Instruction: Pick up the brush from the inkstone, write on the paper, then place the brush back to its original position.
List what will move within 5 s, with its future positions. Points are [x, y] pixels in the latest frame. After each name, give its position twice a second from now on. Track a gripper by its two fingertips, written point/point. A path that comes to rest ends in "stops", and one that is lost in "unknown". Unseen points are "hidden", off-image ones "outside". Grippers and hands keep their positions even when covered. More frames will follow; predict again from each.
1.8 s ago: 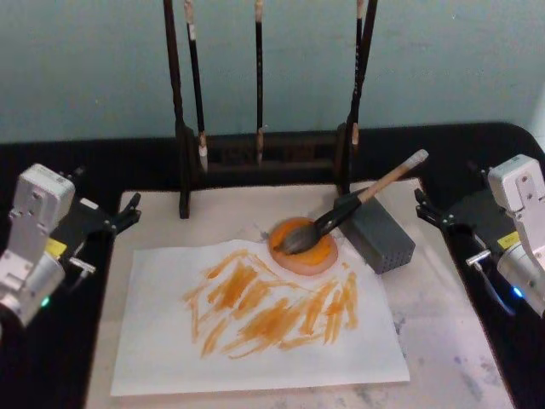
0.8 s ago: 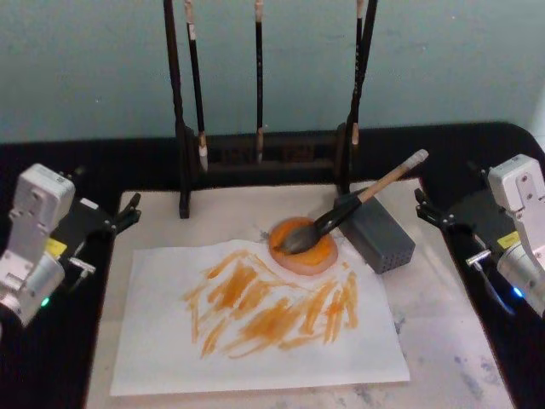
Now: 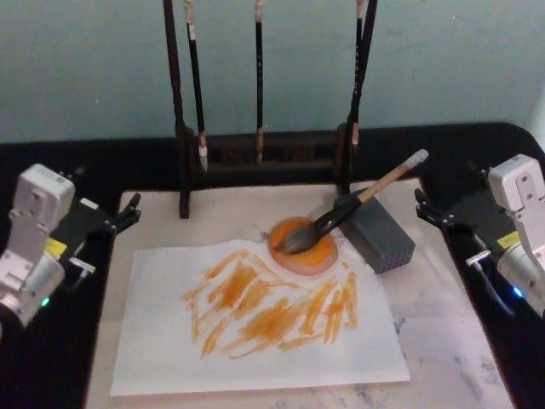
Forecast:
large calligraphy brush with wooden handle: [347, 206] [347, 206] [347, 206] [347, 206] [347, 206] [347, 206] [347, 206] [347, 206] [348, 207] [348, 204] [344, 190]
right gripper: [419, 199]/[471, 165] [414, 198]/[464, 176] [402, 181]/[419, 183] [398, 169]/[412, 181] [393, 159]/[406, 179] [386, 160]/[400, 182] [386, 163]/[400, 184] [389, 167]/[400, 182] [397, 173]/[402, 179] [394, 168]/[400, 174] [380, 147]/[389, 152]

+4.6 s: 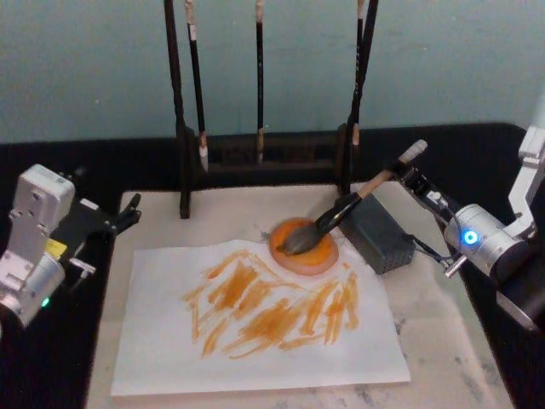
large calligraphy brush with wooden handle: [347, 203] [343, 186] [334, 175] [313, 182] [294, 217] [276, 255] [269, 284] [265, 295] [266, 297] [272, 299] [289, 298]
right gripper: [393, 166]/[399, 173] [376, 141]/[385, 144] [356, 125]/[368, 125] [329, 137]/[343, 132] [304, 175]/[315, 164] [280, 215]/[287, 199] [271, 244]/[277, 226] [264, 256]/[269, 238] [266, 259]/[271, 241] [272, 262]/[277, 244] [290, 262]/[295, 245]

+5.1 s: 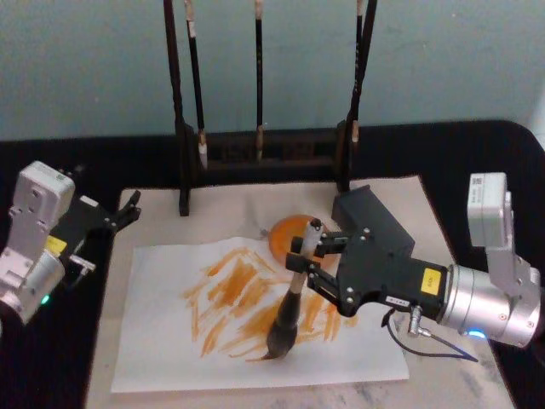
large calligraphy brush with wooden handle: [291, 297] [306, 294] [319, 290] [331, 279] [334, 237] [343, 198] [351, 169] [350, 177] [353, 184] [353, 187] [351, 190]
right gripper: [293, 262]/[298, 245] [308, 257]/[314, 240] [322, 252]/[329, 236] [334, 241]/[342, 227] [344, 199]/[357, 187] [367, 153]/[379, 150] [385, 118]/[396, 123] [388, 130]/[396, 136] [398, 145]/[404, 151] [399, 147]/[405, 154] [397, 151]/[403, 158]

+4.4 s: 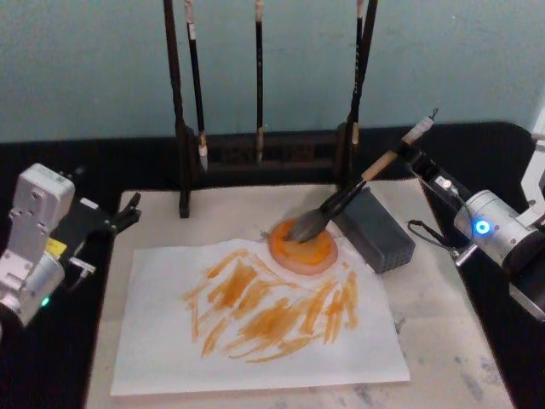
large calligraphy brush with wooden handle: [353, 186] [351, 190] [349, 194] [347, 197] [347, 198] stops
right gripper: [399, 147]/[405, 153] [397, 150]/[403, 157] [395, 154]/[401, 161] [393, 157]/[399, 164] [391, 157]/[398, 165] [386, 154]/[399, 169] [383, 151]/[400, 174] [387, 154]/[403, 177] [392, 160]/[408, 181] [385, 176]/[410, 184] [358, 200]/[404, 181]

